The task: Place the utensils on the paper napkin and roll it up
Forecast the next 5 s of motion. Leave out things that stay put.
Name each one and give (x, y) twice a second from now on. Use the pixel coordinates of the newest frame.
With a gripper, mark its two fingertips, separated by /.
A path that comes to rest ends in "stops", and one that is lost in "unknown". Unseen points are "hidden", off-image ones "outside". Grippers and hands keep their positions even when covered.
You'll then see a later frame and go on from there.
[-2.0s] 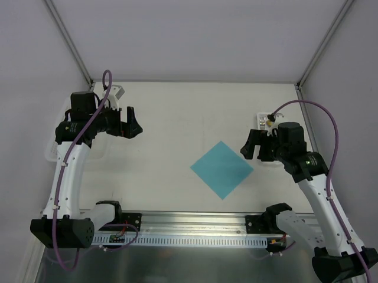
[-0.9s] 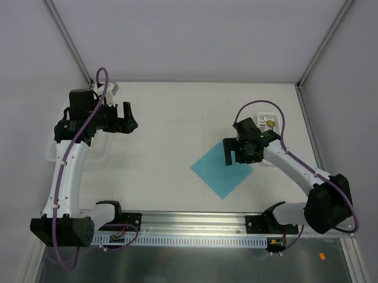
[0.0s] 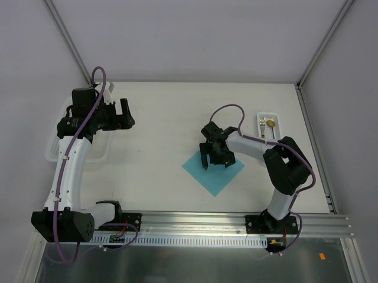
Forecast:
teal paper napkin: (213, 166) (205, 161) (201, 159) stops
iridescent spoon: (273, 137) (273, 137) (273, 137) (273, 137) (273, 137) (273, 137) (273, 137) (273, 137) (270, 136) (267, 132) (258, 116)
robot's left gripper: (114, 123)/(135, 122) (113, 123)/(134, 122) (114, 123)/(134, 122) (118, 123)/(138, 122) (125, 122)/(143, 124) (127, 123)/(145, 126) (129, 124)/(146, 127) (131, 125)/(147, 128) (132, 125)/(148, 128) (133, 124)/(149, 126) (130, 110)/(144, 110)
robot's right gripper: (207, 168)/(225, 166) (198, 163)/(216, 162) (194, 160)/(212, 160) (197, 139)/(217, 137) (254, 133)/(276, 137) (267, 142)/(279, 144) (268, 139)/(275, 140) (269, 138)/(275, 139) (269, 137)/(270, 137) (270, 136)/(270, 136) (259, 116)/(259, 116)

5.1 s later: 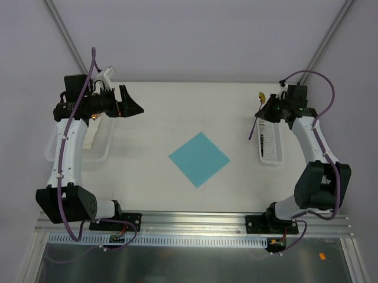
iridescent spoon: (257, 114) (196, 119) (180, 116) (178, 116) (179, 119) (183, 134) (191, 146) (197, 148) stops
robot's left gripper: (131, 109)/(144, 109) (163, 117)/(169, 118) (175, 128)/(177, 129) (177, 126)/(178, 126) (178, 127)/(178, 127) (185, 147)/(186, 147) (190, 153)/(191, 153) (196, 155)/(197, 155) (197, 155)/(197, 155) (196, 156)/(197, 157) (195, 154)/(200, 155)
robot's right gripper: (256, 115)/(256, 115) (194, 119)/(194, 119) (177, 116)/(177, 116) (175, 116)/(175, 116) (175, 116)/(175, 118) (220, 118)/(229, 122) (233, 139)/(250, 143) (235, 144)/(253, 146) stops

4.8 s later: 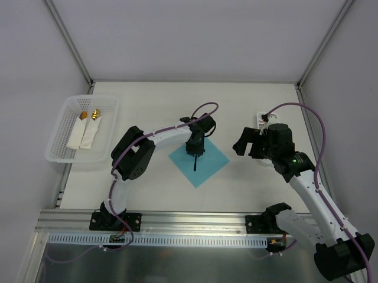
black-handled fork: (262, 137) (262, 137) (262, 137) (262, 137) (263, 137) (265, 134) (254, 123) (222, 138) (206, 151) (200, 151) (200, 150)
robot's left gripper: (195, 156)/(198, 156) (197, 143)/(205, 144) (166, 113)/(175, 114) (161, 116)/(170, 117) (159, 111)/(168, 110) (159, 112)/(168, 110) (141, 106)/(158, 104) (127, 113)/(144, 109) (127, 116)/(144, 113) stops
robot's right gripper: (234, 146)/(253, 149) (235, 147)/(254, 149) (263, 135)/(271, 138) (263, 136)/(268, 138) (262, 137)/(266, 139) (265, 137)/(266, 138) (266, 120)/(267, 121) (219, 147)/(220, 147) (205, 152)/(206, 152) (200, 150)/(201, 151) (199, 150)/(200, 150)

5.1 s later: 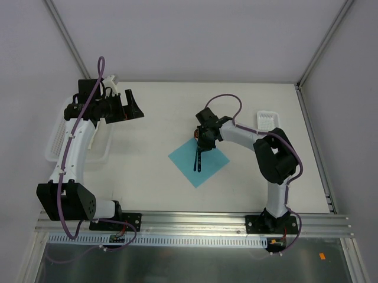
black-handled fork: (200, 150) (200, 150) (199, 150) (198, 151) (198, 152) (198, 152) (198, 152) (198, 152) (198, 152) (198, 154) (199, 158)
robot's left gripper: (126, 118)/(143, 114) (126, 119)/(143, 115) (125, 119)/(143, 115) (125, 118)/(142, 114) (128, 116)/(144, 116) (178, 161)/(179, 168) (196, 185)/(194, 189) (200, 187)/(198, 190) (199, 184)/(197, 188) (198, 184)/(198, 185) (198, 195)/(198, 196)
robot's right gripper: (199, 150)/(200, 151) (199, 150)/(201, 150) (198, 149)/(200, 150) (197, 149)/(200, 150) (194, 143)/(201, 144) (222, 119)/(237, 127) (229, 140)/(246, 147) (233, 143)/(249, 151) (235, 143)/(251, 150) stops

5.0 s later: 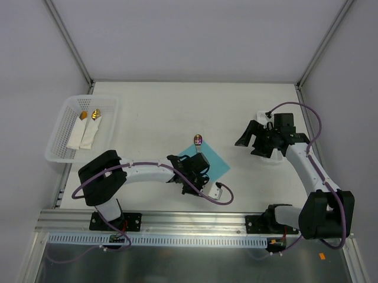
robot's left gripper: (198, 195)/(198, 195) (204, 172)/(204, 172) (200, 166)/(200, 166) (200, 165)/(200, 166) (200, 165)/(200, 166) (201, 165)/(201, 165) (200, 163)/(200, 165) (198, 157)/(199, 159) (199, 172)/(199, 173) (195, 174)/(195, 174) (193, 174)/(193, 174)
robot's right gripper: (236, 144)/(251, 152) (235, 146)/(250, 153) (232, 151)/(242, 158) (220, 159)/(225, 164) (206, 162)/(208, 167) (202, 168)/(203, 170) stops

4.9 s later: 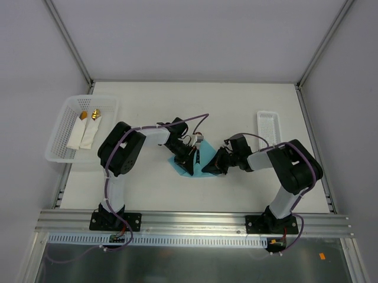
robot's right gripper: (202, 169)/(202, 170) (202, 166)/(202, 166) (204, 174)/(204, 175) (208, 173)/(209, 173) (216, 174)/(217, 174) (208, 165)/(210, 166) (206, 173)/(207, 174) stops

